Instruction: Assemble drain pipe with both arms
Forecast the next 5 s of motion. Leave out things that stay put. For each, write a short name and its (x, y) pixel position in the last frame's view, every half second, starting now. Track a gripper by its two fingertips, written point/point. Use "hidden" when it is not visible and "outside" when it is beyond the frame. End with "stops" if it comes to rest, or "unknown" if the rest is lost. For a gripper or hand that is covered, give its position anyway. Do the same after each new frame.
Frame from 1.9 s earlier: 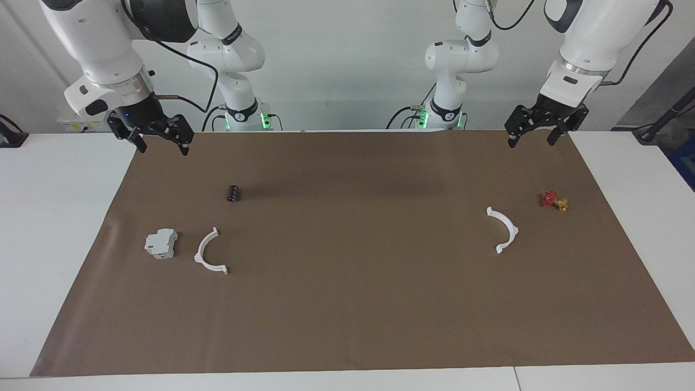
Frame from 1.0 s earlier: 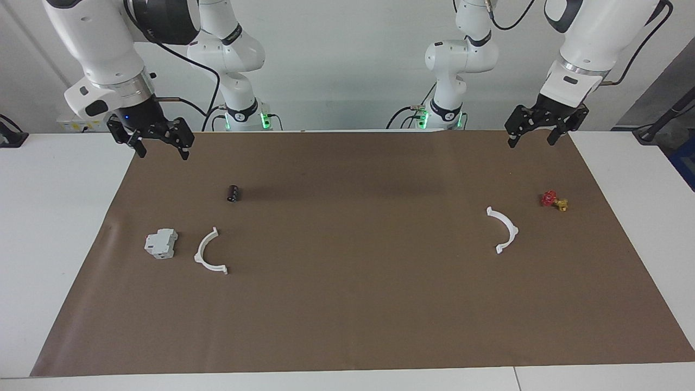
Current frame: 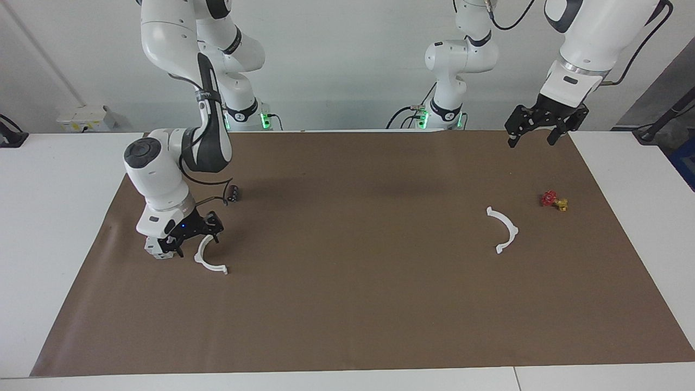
white half-ring pipe clamp: (210, 251) (210, 251) (211, 247) (247, 239) (311, 227) (336, 228) stops
robot's left gripper: (514, 144)/(551, 141) (514, 144)/(551, 141) (514, 144)/(551, 141) (514, 144)/(551, 141) (514, 144)/(551, 141) (514, 144)/(551, 141) (514, 144)/(551, 141) (514, 144)/(551, 141) (514, 144)/(551, 141) (512, 154)/(547, 151) (510, 188)/(539, 182)
robot's right gripper: (182, 253)/(214, 240) (186, 258)/(208, 248) (196, 258)/(203, 255) (232, 244)/(239, 242) (300, 227)/(306, 227) (327, 228)/(333, 228) (325, 231)/(332, 232) (319, 228)/(340, 229) (255, 207)/(289, 208) (185, 186)/(221, 188) (141, 152)/(180, 156)

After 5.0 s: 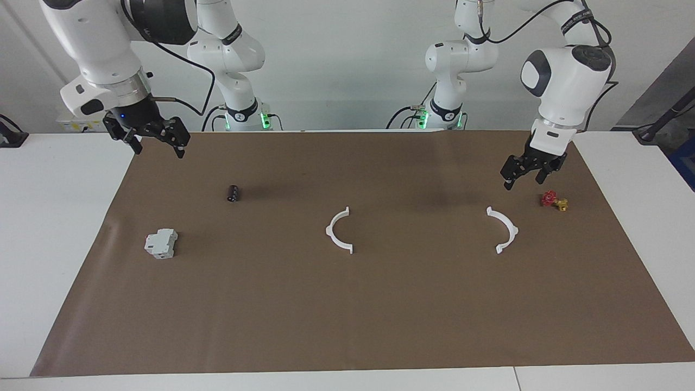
white half-ring pipe clamp: (504, 230) (504, 230) (504, 230) (504, 230) (504, 230) (504, 230) (502, 230) (480, 232) (416, 223) (393, 224) (382, 229)
robot's left gripper: (510, 188)/(539, 182) (507, 214)/(532, 207) (506, 219)/(529, 210) (499, 225)/(522, 216) (497, 224)/(519, 215) (495, 224)/(516, 216) (500, 224)/(508, 221) (482, 228)/(483, 227) (408, 216)/(409, 215) (369, 213)/(371, 212) (378, 220)/(380, 219)

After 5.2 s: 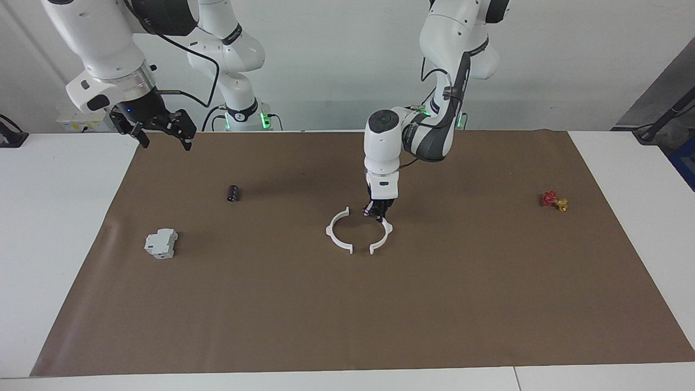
white half-ring pipe clamp: (379, 230) (372, 228) (366, 227) stops
robot's left gripper: (380, 222)/(381, 221) (371, 220)/(372, 218) (366, 218)/(367, 217) (362, 217)/(363, 216) (361, 217)/(362, 216) (361, 219)/(363, 217) (361, 219)/(363, 218) (356, 224)/(368, 211) (360, 226)/(377, 208) (439, 207)/(464, 191) (535, 179)/(564, 168)

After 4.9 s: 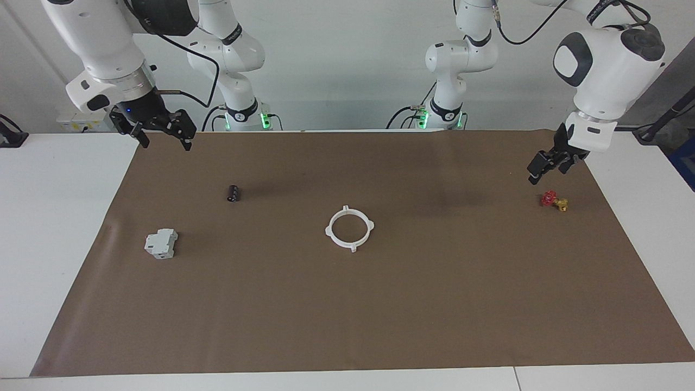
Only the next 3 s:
robot's left gripper: (534, 181)/(562, 171) (531, 163)/(564, 160) (524, 162)/(557, 158) (522, 138)/(557, 135) stops

